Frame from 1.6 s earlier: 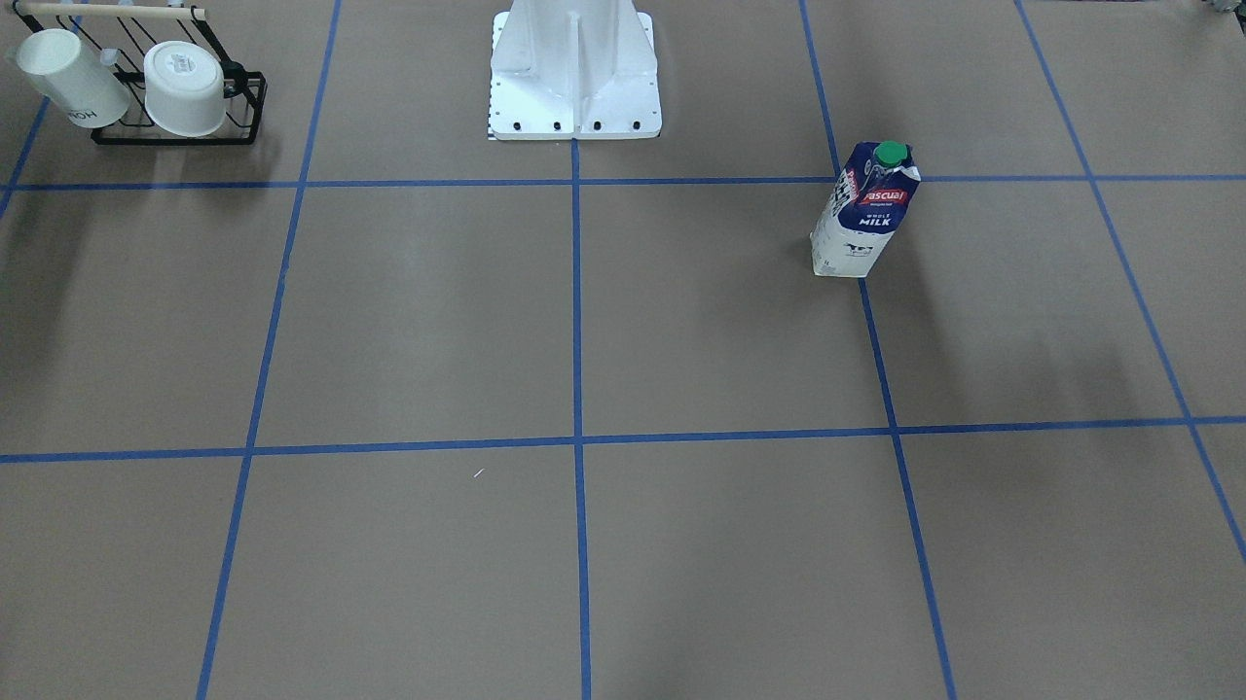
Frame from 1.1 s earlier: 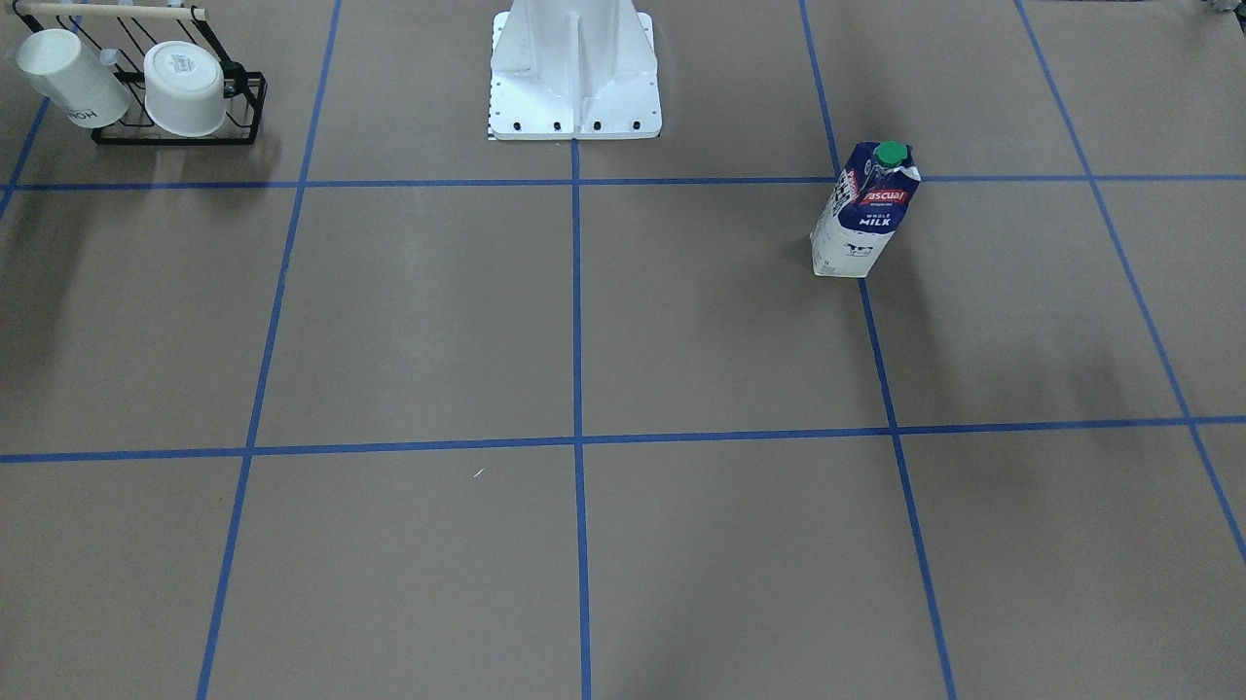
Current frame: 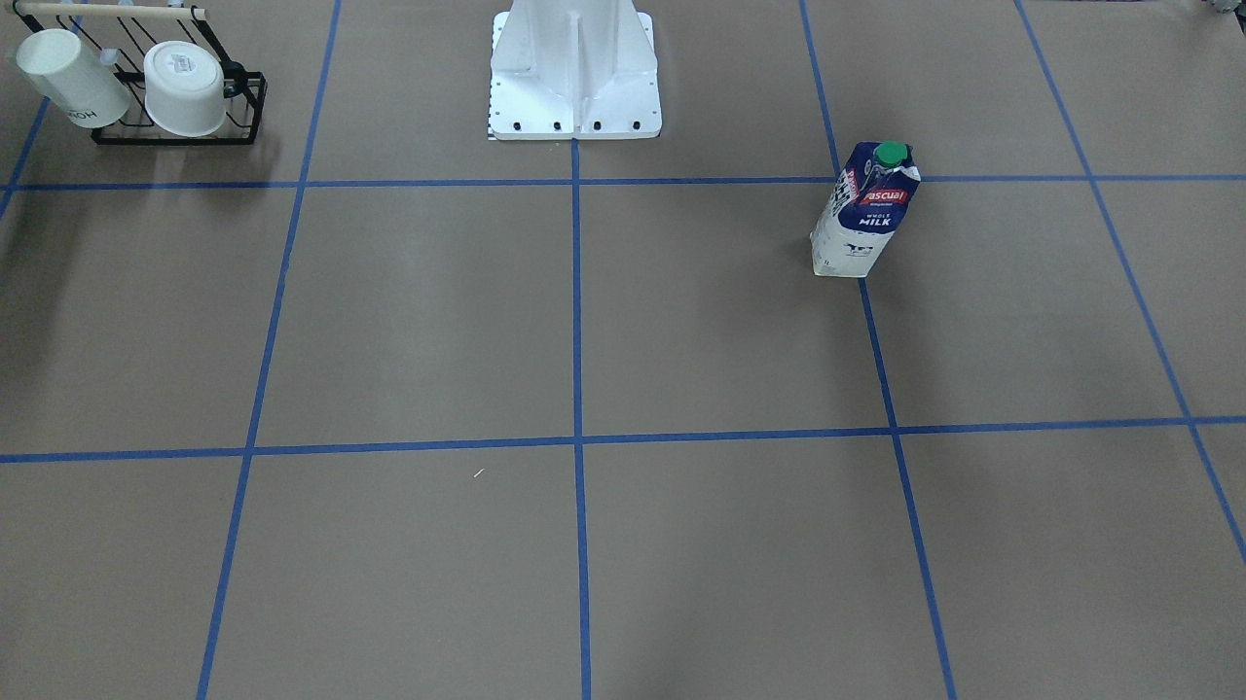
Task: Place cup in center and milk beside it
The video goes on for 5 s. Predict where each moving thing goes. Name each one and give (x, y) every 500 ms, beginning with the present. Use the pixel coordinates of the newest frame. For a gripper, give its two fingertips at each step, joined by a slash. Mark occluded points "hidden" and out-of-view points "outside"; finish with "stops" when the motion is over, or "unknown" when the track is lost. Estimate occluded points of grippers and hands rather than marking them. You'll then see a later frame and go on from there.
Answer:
white mug: hidden hidden hidden hidden hidden hidden (94, 428) (340, 396) (472, 324) (521, 302) (545, 294)
robot's right gripper: outside outside outside outside outside outside (88, 390)/(84, 391) (376, 367)/(373, 367) (514, 302)/(510, 301) (569, 278)/(566, 277) (577, 289)/(574, 288)

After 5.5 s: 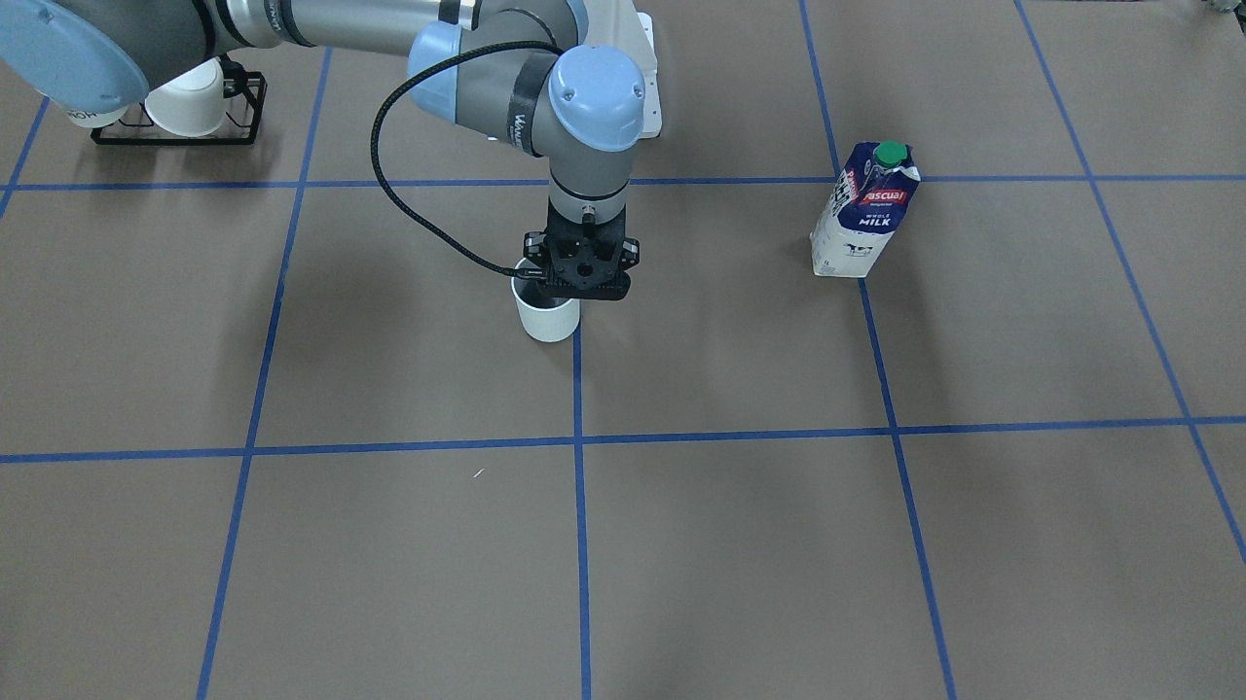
robot's left gripper: outside outside outside outside (1188, 239)/(1111, 202) (1017, 220)/(948, 192) (920, 204)/(855, 184) (918, 203)/(853, 187) (923, 201)/(859, 187) (906, 200)/(850, 188) (890, 198)/(855, 190)
robot's right gripper: (575, 292)/(572, 291) (605, 292)/(551, 290) (442, 359)/(346, 361) (8, 397)/outside outside outside stops

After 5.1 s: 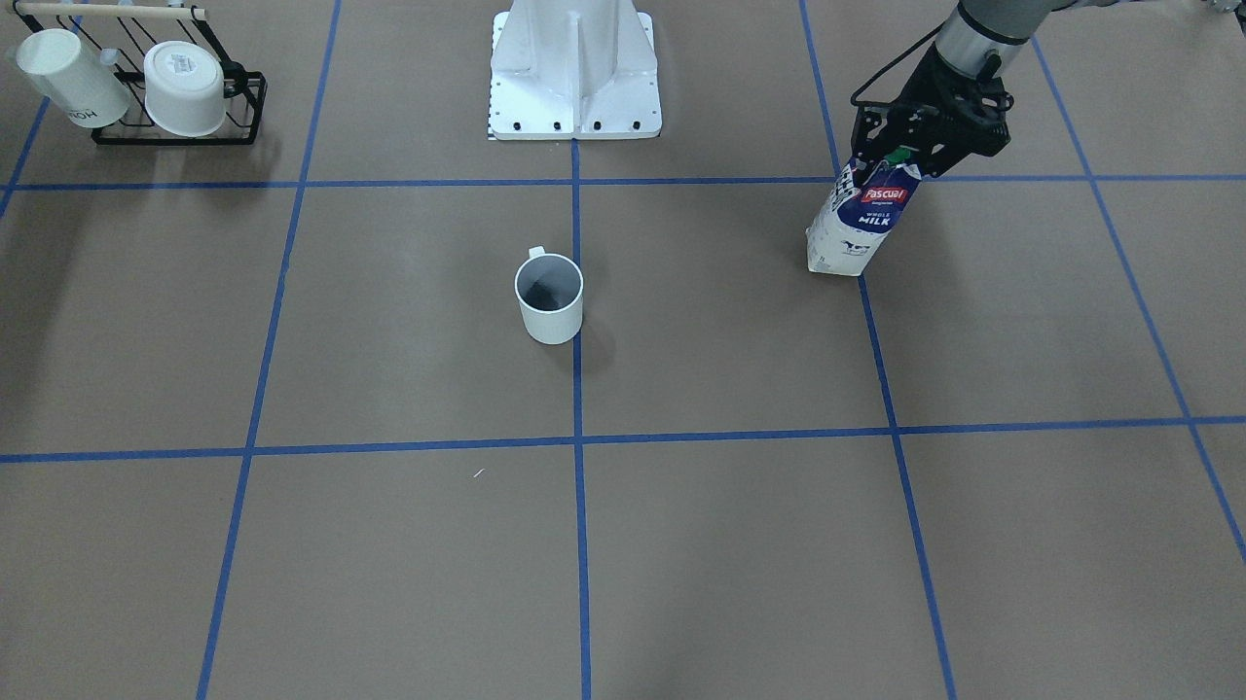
blue and white milk carton: (860, 208) (794, 214) (728, 233) (679, 255) (643, 275) (626, 278) stops
robot's left gripper: (889, 197)/(855, 188) (845, 192)/(811, 183) (735, 217)/(700, 214) (672, 243)/(635, 242) (652, 261)/(615, 260) (647, 265)/(611, 264) (645, 260)/(605, 258) (666, 250)/(589, 245) (698, 236)/(614, 223) (883, 284)/(794, 265) (1184, 303)/(1088, 275)

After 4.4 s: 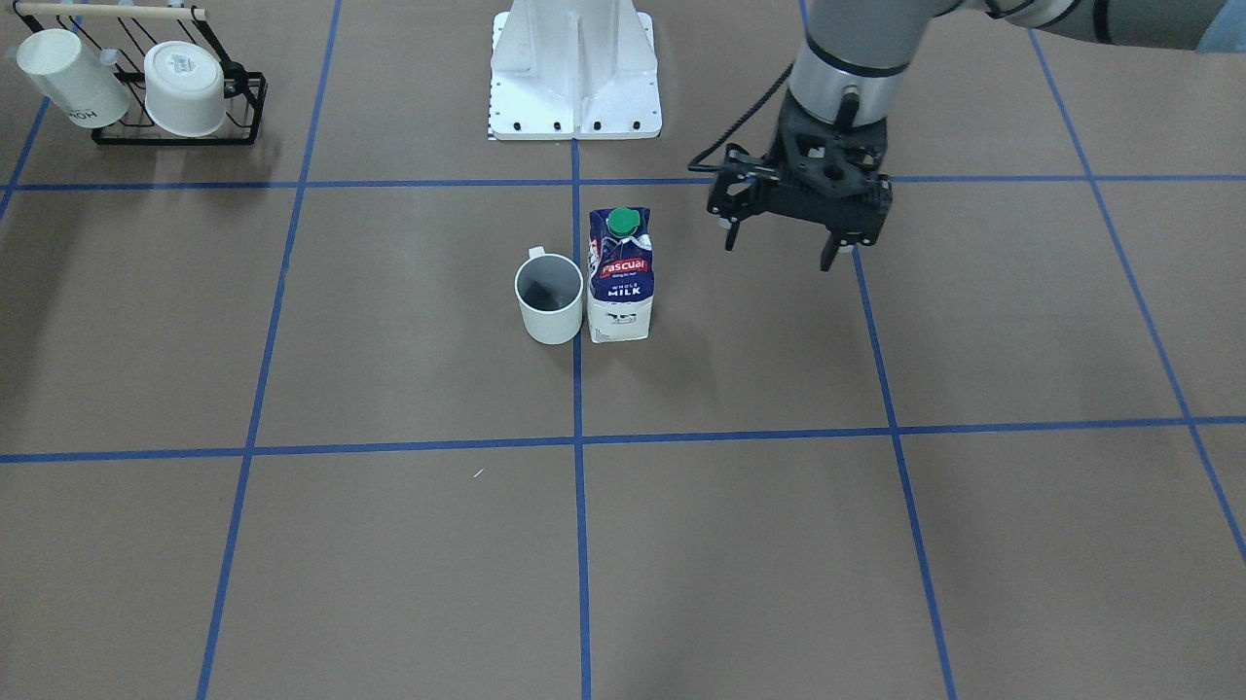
robot's left gripper: (820, 269)/(732, 251) (1107, 306)/(1012, 279) outside/(1218, 253) outside outside outside outside outside stops

